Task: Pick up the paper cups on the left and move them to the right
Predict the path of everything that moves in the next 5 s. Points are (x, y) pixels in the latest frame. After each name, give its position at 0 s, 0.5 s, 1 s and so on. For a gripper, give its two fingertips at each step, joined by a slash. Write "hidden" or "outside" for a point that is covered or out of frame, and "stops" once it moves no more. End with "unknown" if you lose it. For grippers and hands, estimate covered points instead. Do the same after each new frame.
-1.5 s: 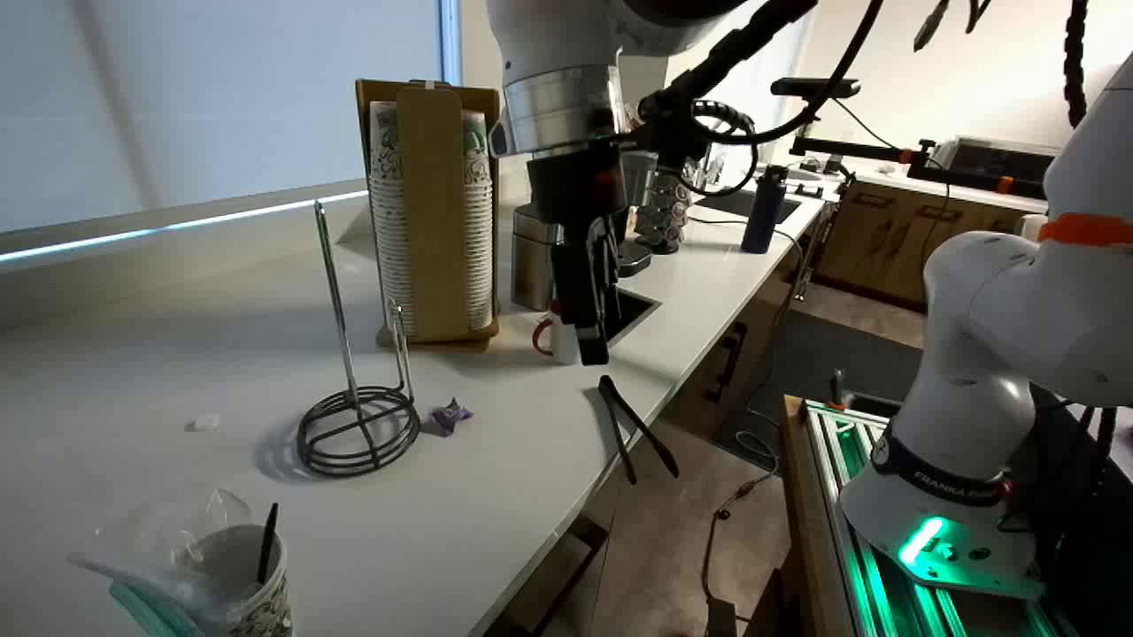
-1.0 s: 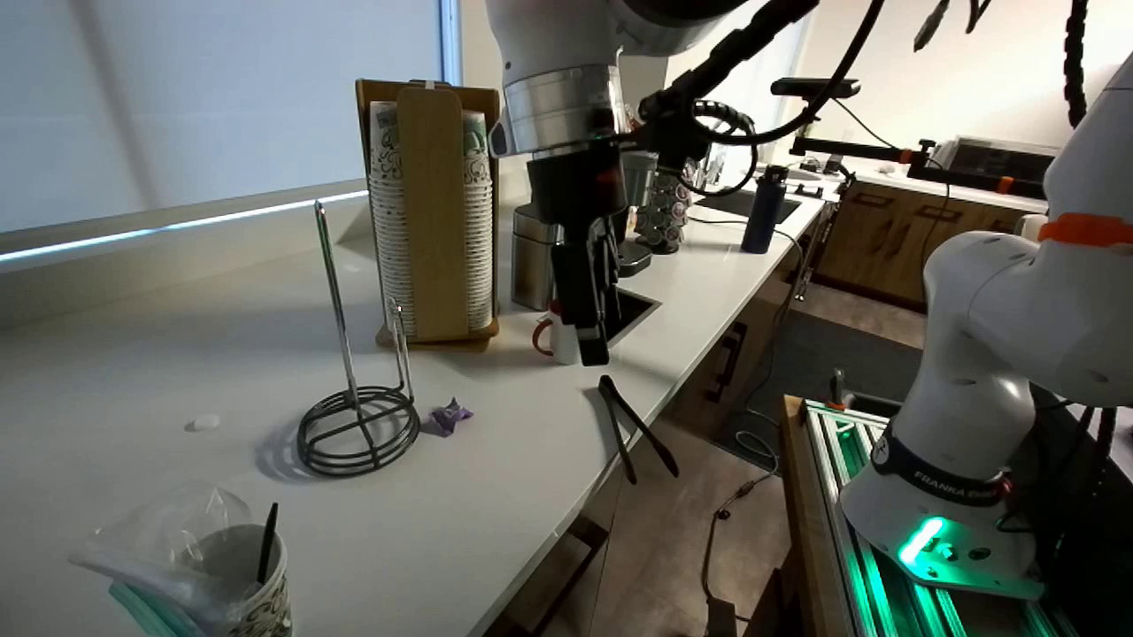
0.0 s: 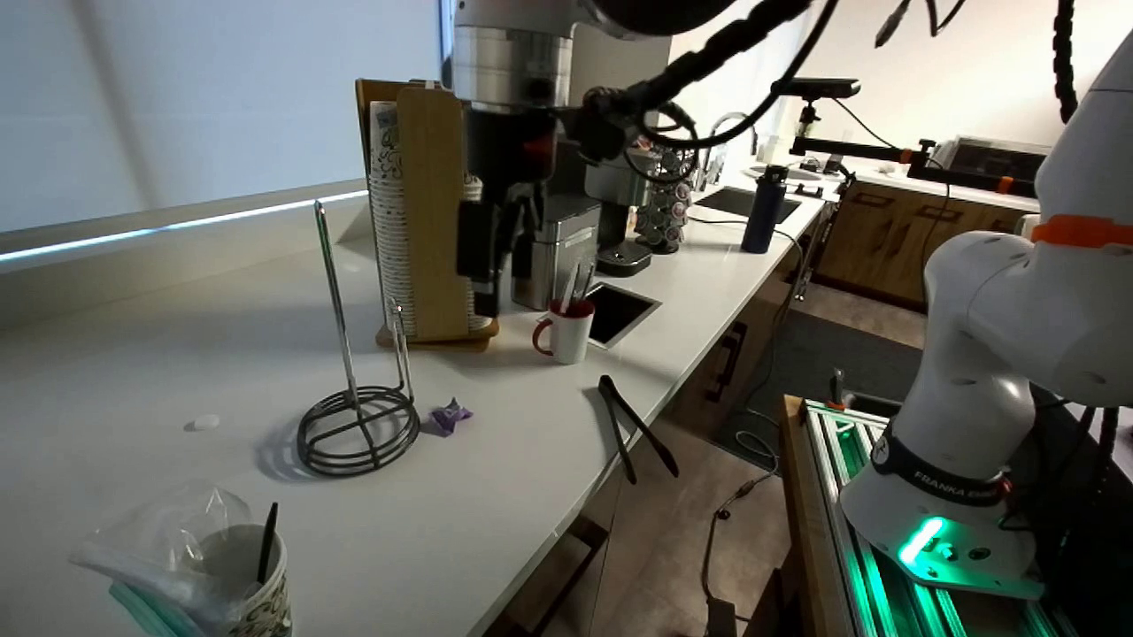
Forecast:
clear zip bag: (163, 563) (163, 563) (163, 563) (163, 563) (163, 563) (163, 563) (163, 563) (163, 564) (163, 569) (163, 572) (186, 554)
gripper: (524, 279)/(493, 315) (421, 264)/(393, 304) (417, 261)/(388, 301) (417, 260)/(388, 301) (409, 289)/(384, 336) (393, 442)/(365, 529) (362, 441)/(315, 524) (348, 458)/(281, 532) (338, 498)/(259, 571) (314, 485)/(221, 549) (315, 505)/(262, 543)

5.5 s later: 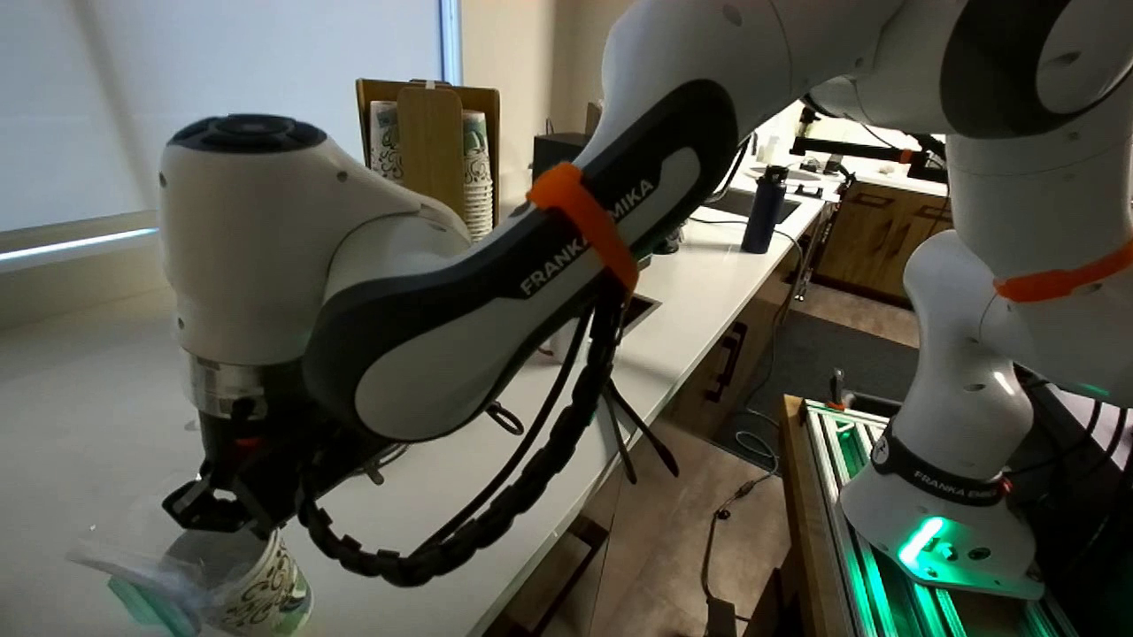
patterned paper cup: (248, 582) (198, 409) (245, 185) (371, 89) (384, 92) (410, 86) (483, 145) (495, 172) (523, 235) (543, 275) (540, 284)
clear zip bag: (149, 568) (101, 348) (191, 88) (369, 11) (381, 15) (407, 14) (464, 85) (475, 118) (501, 188) (520, 235) (516, 243)
gripper: (274, 522)/(264, 529) (236, 344)/(224, 346) (298, 134)/(288, 130) (427, 69)/(420, 64) (434, 75)/(427, 71) (450, 70)/(444, 65) (513, 124)/(508, 122) (526, 150)/(520, 148) (543, 203)/(538, 203) (568, 250)/(563, 249) (566, 250)/(560, 250)

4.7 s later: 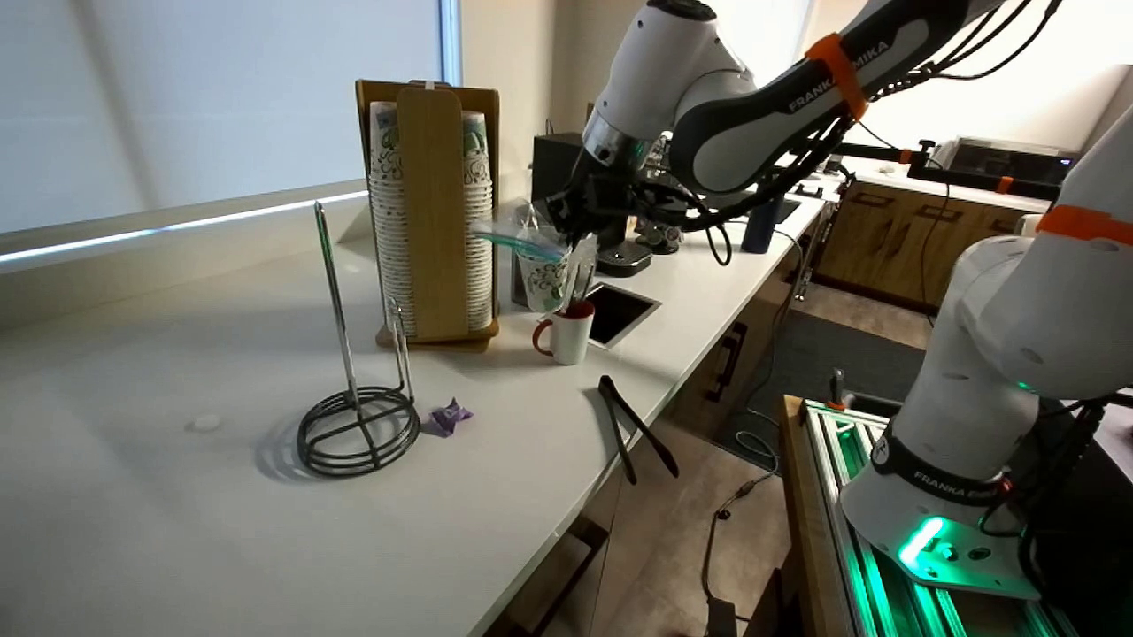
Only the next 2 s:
patterned paper cup: (544, 276) (539, 288) (527, 306) (516, 325) (505, 343)
clear zip bag: (521, 237) (514, 245) (503, 265) (491, 286) (480, 306)
gripper: (567, 247)/(562, 247) (563, 257)/(558, 257) (562, 264)/(557, 264) (541, 290)/(536, 290) (526, 315)/(522, 316)

